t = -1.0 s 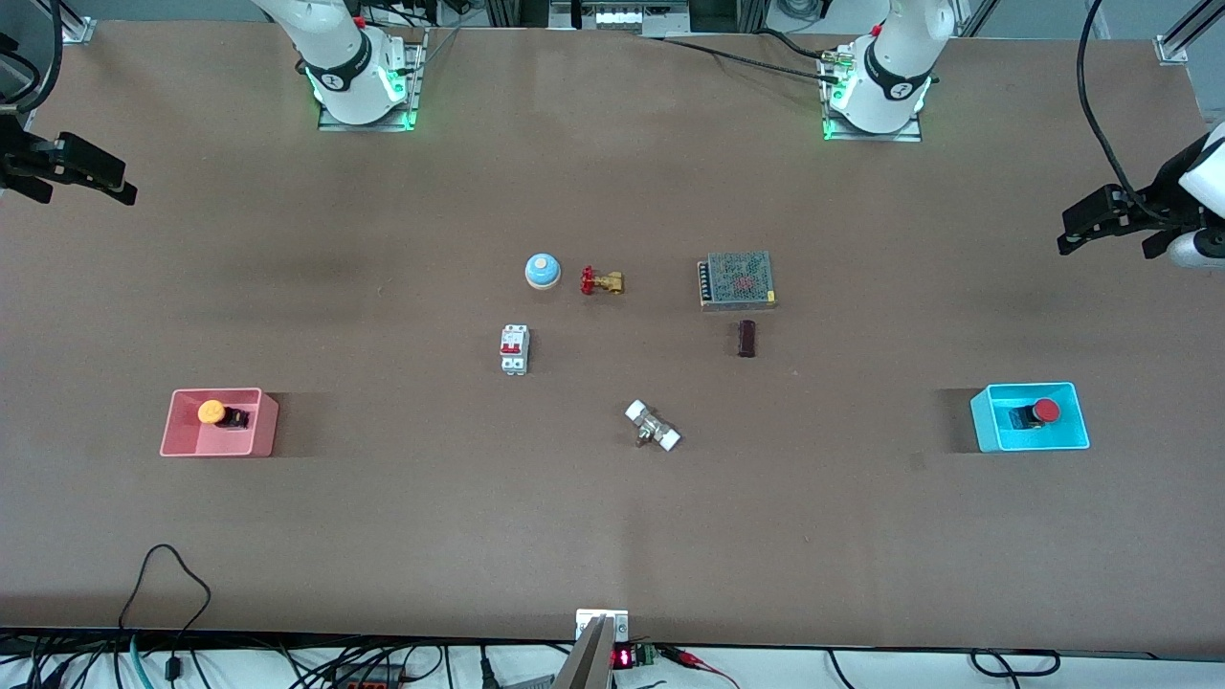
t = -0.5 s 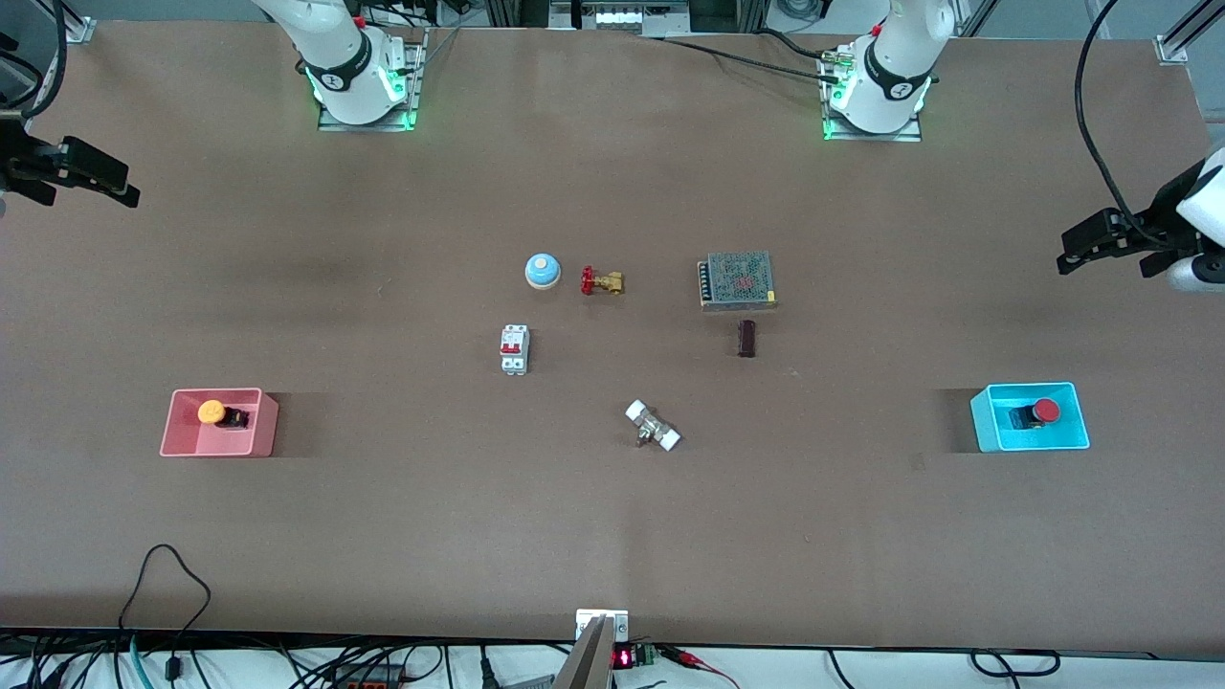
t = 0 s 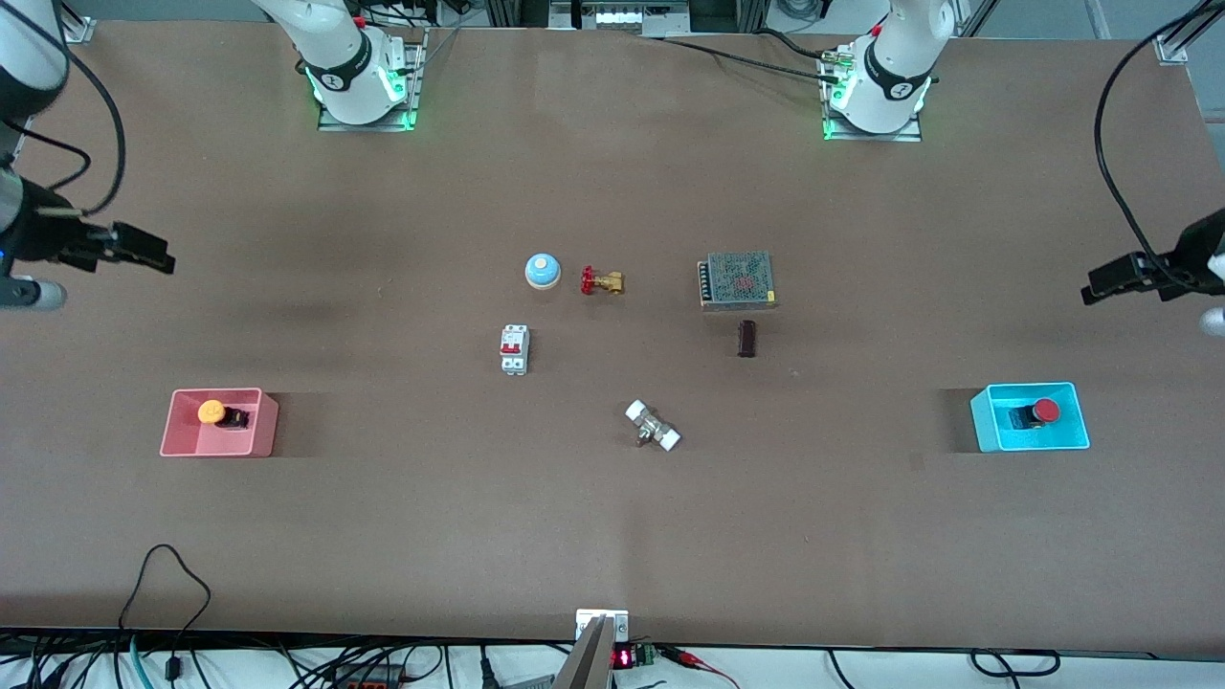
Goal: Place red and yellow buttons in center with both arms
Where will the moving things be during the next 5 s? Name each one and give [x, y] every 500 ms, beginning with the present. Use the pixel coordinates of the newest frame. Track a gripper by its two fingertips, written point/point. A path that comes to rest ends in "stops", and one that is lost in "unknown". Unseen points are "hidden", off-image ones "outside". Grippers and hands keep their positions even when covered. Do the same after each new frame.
yellow push button: [222, 413] [222, 413] [222, 413] [222, 413] [222, 413] [223, 413] [225, 412] [219, 409] [207, 404] [250, 385] [343, 363]
red push button: [1039, 413] [1039, 413] [1039, 413] [1039, 413] [1039, 413] [1042, 413] [1049, 412] [1000, 405] [901, 394] [843, 389] [831, 390]
robot's left gripper: [1085, 297]/[1157, 294] [1078, 369]/[1143, 364] [1038, 400]/[1095, 397] [1026, 411]/[1080, 408] [1018, 411]/[1069, 409] [1019, 410]/[1056, 409] [1044, 418]/[1069, 417] [994, 396]/[1020, 394] [880, 384]/[904, 380] [829, 383]/[852, 379] [821, 388]/[845, 384]
robot's right gripper: [95, 262]/[166, 264] [132, 352]/[196, 357] [158, 396]/[215, 401] [168, 410]/[223, 415] [178, 420]/[232, 421] [183, 420]/[237, 419] [197, 419]/[235, 419] [211, 418]/[234, 417] [197, 416]/[221, 415] [206, 388]/[233, 387] [337, 360]/[361, 361]

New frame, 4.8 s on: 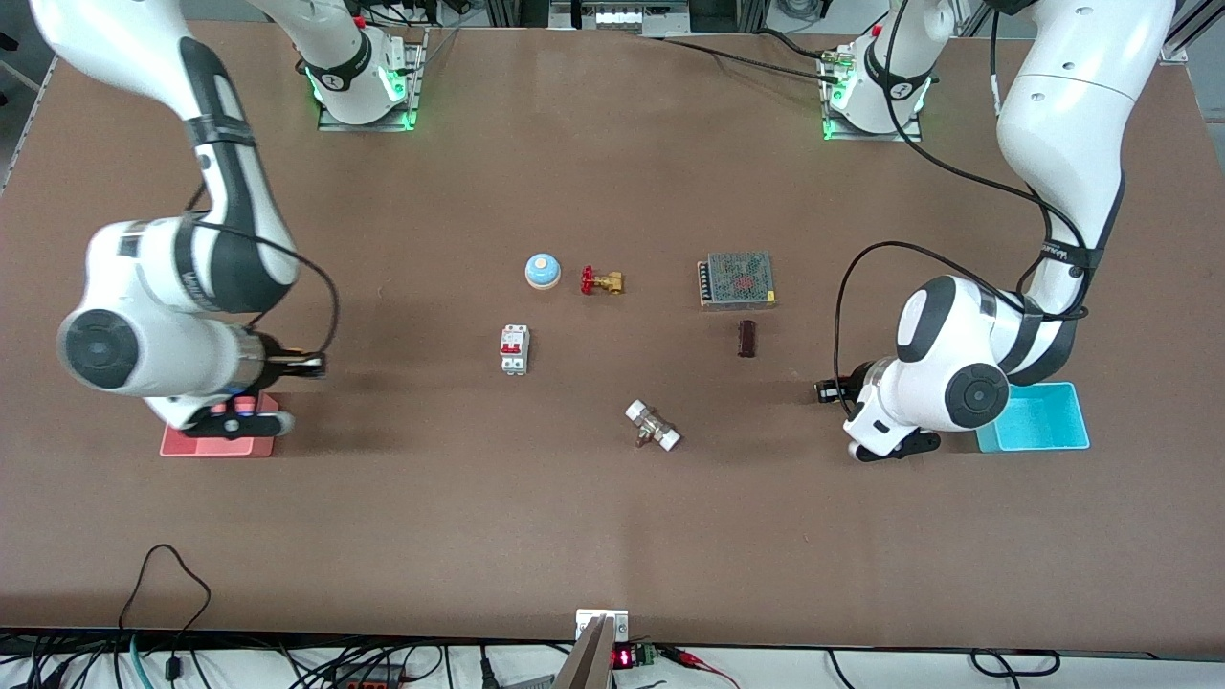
yellow push button: [310, 364] [391, 361] [423, 358] [441, 356] stops
robot's left gripper: [823, 386]/[845, 383] [820, 389]/[846, 384] [827, 403]/[867, 395] [891, 407]/[946, 396] [950, 388]/[1011, 378] [995, 365]/[1061, 353] [1046, 303]/[1118, 295] [1047, 263]/[1119, 256] [1051, 246]/[1125, 240] [1088, 242]/[1165, 240] [1067, 236]/[1146, 237]
robot's right gripper: [294, 366]/[320, 366] [376, 365]/[400, 366] [424, 359]/[446, 362] [417, 361]/[454, 365] [366, 364]/[421, 373] [249, 331]/[310, 344] [82, 307]/[152, 316] [44, 234]/[119, 238] [52, 220]/[126, 224] stops

